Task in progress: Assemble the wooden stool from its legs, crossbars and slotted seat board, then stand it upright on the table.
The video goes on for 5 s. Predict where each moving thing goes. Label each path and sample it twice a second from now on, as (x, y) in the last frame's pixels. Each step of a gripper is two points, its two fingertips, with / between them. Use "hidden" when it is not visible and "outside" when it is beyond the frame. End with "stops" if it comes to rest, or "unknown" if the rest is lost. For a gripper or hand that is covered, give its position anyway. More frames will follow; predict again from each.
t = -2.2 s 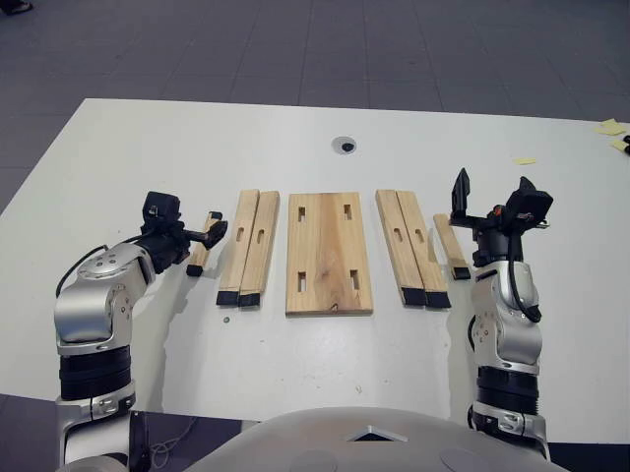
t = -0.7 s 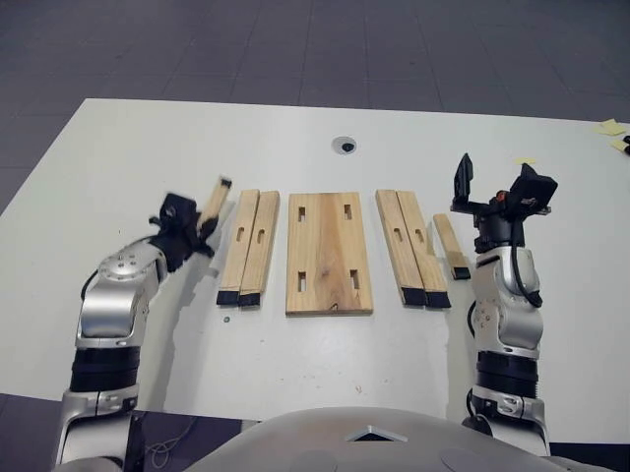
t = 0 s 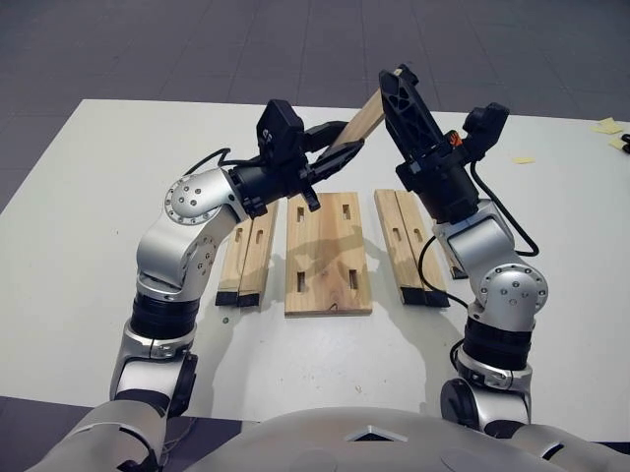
short wooden crossbar: (366, 118) (369, 131) (378, 145) (428, 172) (438, 206) (426, 209) (413, 215) (409, 217) (407, 216) stops
left gripper: (348, 123)/(364, 142) (353, 130)/(368, 150) (353, 139)/(367, 162) (304, 99)/(333, 123) (265, 90)/(313, 108) (269, 101)/(320, 120) (272, 106)/(323, 126) (266, 104)/(318, 125) (268, 104)/(320, 127) (273, 105)/(325, 129) (269, 100)/(321, 122)
right gripper: (382, 71)/(404, 65) (385, 86)/(413, 81) (388, 104)/(425, 105) (441, 139)/(474, 139) (446, 178)/(474, 177) (434, 180)/(459, 177) (419, 183)/(441, 179) (412, 187)/(433, 183) (411, 159)/(440, 155) (410, 122)/(450, 119) (392, 111)/(439, 106)

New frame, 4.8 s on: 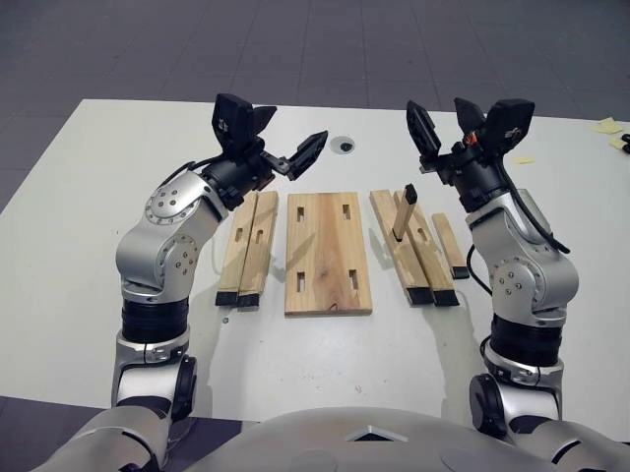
short wooden crossbar: (405, 212) (405, 213) (405, 213) (405, 213) (405, 213) (405, 213) (405, 213) (370, 229) (349, 238) stops
wooden stool leg: (401, 246) (401, 246) (401, 246) (401, 246) (401, 246) (401, 246) (401, 246) (393, 246) (388, 246) stops
left gripper: (277, 106)/(328, 131) (258, 91)/(311, 109) (257, 88)/(311, 105) (259, 91)/(313, 107) (261, 92)/(314, 108) (261, 92)/(314, 108) (257, 93)/(309, 107) (258, 94)/(310, 107) (258, 97)/(310, 110) (259, 105)/(310, 119) (261, 111)/(312, 125)
right gripper: (409, 100)/(456, 97) (366, 127)/(415, 118) (381, 76)/(435, 68) (383, 65)/(438, 60) (367, 121)/(412, 115) (354, 137)/(400, 126) (366, 125)/(411, 117) (366, 138)/(407, 134) (364, 168)/(402, 165) (361, 223)/(393, 217) (363, 253)/(395, 247)

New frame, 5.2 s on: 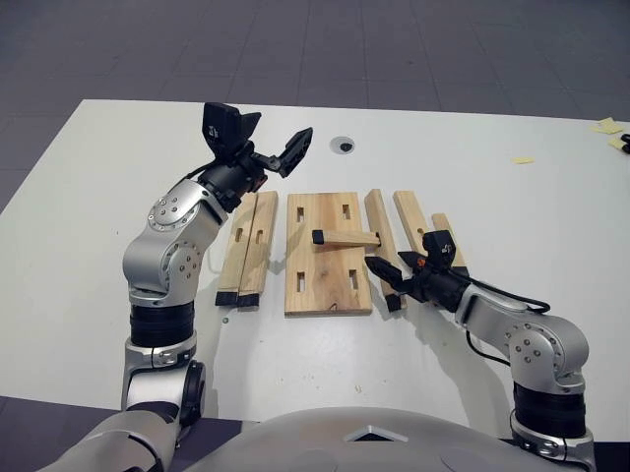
short wooden crossbar: (345, 237) (364, 185) (382, 132) (364, 135) (329, 159) (314, 117) (299, 76) (287, 68) (286, 147) (272, 172) (263, 207)
wooden stool leg: (385, 249) (398, 198) (412, 147) (383, 136) (331, 143) (304, 114) (277, 85) (252, 77) (238, 125) (224, 150) (213, 186)
slotted wooden seat board: (328, 254) (326, 254) (325, 254) (324, 254) (324, 254) (324, 254) (324, 254) (324, 254) (314, 255) (299, 258) (299, 258)
wooden stool leg: (238, 247) (238, 247) (238, 247) (238, 247) (238, 247) (238, 247) (238, 247) (238, 247) (233, 246) (225, 244) (224, 244)
wooden stool leg: (259, 249) (259, 249) (259, 249) (259, 249) (259, 249) (259, 249) (259, 249) (259, 249) (254, 248) (246, 247) (245, 246)
left gripper: (262, 113)/(313, 128) (252, 103)/(301, 109) (243, 93)/(288, 91) (274, 83)/(305, 75) (313, 70)/(328, 59) (276, 45)/(293, 38) (240, 20)/(257, 17) (214, 18)/(232, 16) (219, 74)/(237, 70) (204, 102)/(222, 100) (194, 140)/(213, 138)
right gripper: (365, 258)/(398, 253) (384, 215)/(408, 215) (404, 173)/(419, 177) (386, 173)/(402, 174) (353, 195)/(375, 191) (363, 199)/(382, 195) (372, 203)/(389, 198) (378, 225)/(396, 212) (352, 285)/(378, 243) (349, 282)/(378, 245) (389, 274)/(428, 249)

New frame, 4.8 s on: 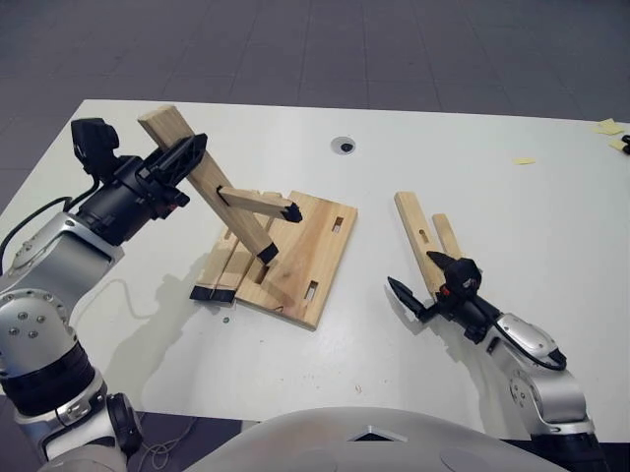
short wooden crossbar: (260, 204) (268, 213) (277, 222) (285, 207) (280, 203) (259, 220) (276, 213) (319, 194) (318, 177) (326, 179) (330, 165)
wooden stool leg: (209, 183) (219, 190) (230, 197) (241, 185) (233, 185) (206, 204) (227, 193) (279, 161) (276, 150) (283, 154) (285, 138)
slotted wooden seat board: (299, 258) (297, 258) (296, 258) (296, 245) (287, 240) (271, 250) (283, 246) (317, 231) (320, 228) (329, 228) (334, 229)
wooden stool leg: (225, 244) (223, 243) (220, 242) (213, 239) (206, 236) (203, 237) (205, 236) (200, 234) stops
wooden stool leg: (246, 247) (244, 246) (243, 245) (234, 241) (226, 238) stops
left gripper: (189, 138)/(207, 135) (202, 143)/(223, 142) (216, 149)/(240, 150) (229, 135)/(253, 136) (218, 134)/(241, 133) (184, 155)/(207, 152) (210, 145)/(234, 142) (275, 112)/(299, 114) (269, 98)/(292, 98) (275, 100)/(299, 100) (277, 81)/(301, 82)
right gripper: (388, 276)/(426, 252) (391, 271)/(431, 245) (394, 266)/(435, 238) (389, 259)/(430, 231) (385, 255)/(425, 226) (384, 253)/(425, 222) (382, 244)/(421, 212) (373, 235)/(411, 204) (358, 227)/(395, 199) (341, 235)/(376, 203) (330, 244)/(361, 207)

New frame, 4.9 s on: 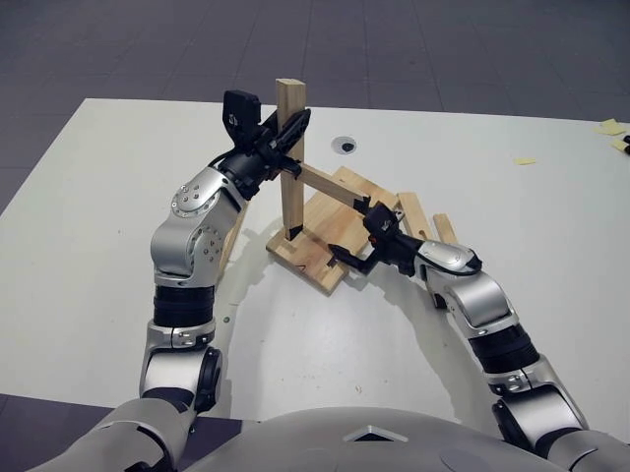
short wooden crossbar: (333, 188) (329, 99) (355, 99) (367, 95) (306, 92) (288, 193) (304, 198) (303, 203) (304, 206) (305, 210) (306, 211)
wooden stool leg: (291, 158) (273, 82) (297, 91) (301, 79) (238, 75) (239, 174) (254, 175) (253, 175) (254, 179) (255, 183) (256, 186)
slotted wooden seat board: (334, 229) (334, 229) (334, 229) (334, 229) (334, 229) (334, 229) (334, 229) (333, 230) (329, 227) (326, 224) (323, 221)
left gripper: (286, 108)/(310, 109) (253, 6)/(278, 5) (273, 31)/(296, 25) (277, 27)/(300, 20) (207, 27)/(231, 20) (218, 137)/(237, 134) (236, 136)/(258, 135) (238, 138)/(260, 137) (239, 144)/(261, 143) (239, 150)/(261, 149) (240, 156)/(263, 155)
right gripper: (329, 245)/(360, 206) (327, 227)/(360, 192) (314, 162)/(357, 122) (344, 162)/(388, 128) (360, 202)/(401, 170) (384, 206)/(428, 180) (379, 211)/(422, 185) (378, 209)/(422, 183) (377, 207)/(422, 180) (376, 205)/(421, 178) (375, 202)/(420, 176)

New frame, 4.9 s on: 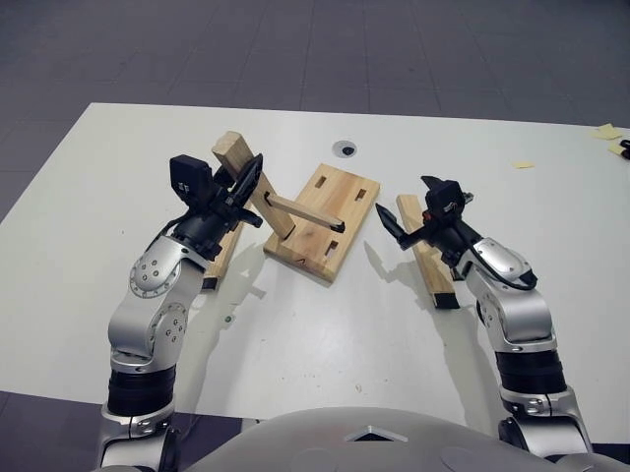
short wooden crossbar: (305, 212) (307, 207) (308, 205) (309, 204) (309, 204) (314, 200) (324, 194) (330, 188) stops
wooden stool leg: (256, 187) (257, 181) (257, 179) (258, 179) (259, 179) (263, 180) (269, 181) stops
slotted wooden seat board: (323, 222) (325, 218) (326, 216) (325, 215) (325, 214) (325, 210) (324, 204) stops
left gripper: (239, 154)/(262, 153) (245, 161)/(270, 161) (246, 139)/(279, 144) (244, 99)/(289, 111) (243, 59)/(300, 77) (246, 43)/(308, 59) (253, 43)/(315, 52) (258, 43)/(320, 46) outside (167, 213)/(207, 231) (172, 225)/(204, 242)
right gripper: (375, 203)/(420, 176) (375, 200)/(420, 174) (373, 201)/(418, 174) (370, 202)/(415, 176) (367, 204)/(411, 178) (364, 206)/(407, 181) (360, 208)/(403, 184) (357, 211)/(400, 187) (362, 217)/(404, 194) (367, 222)/(409, 200) (367, 222)/(409, 200)

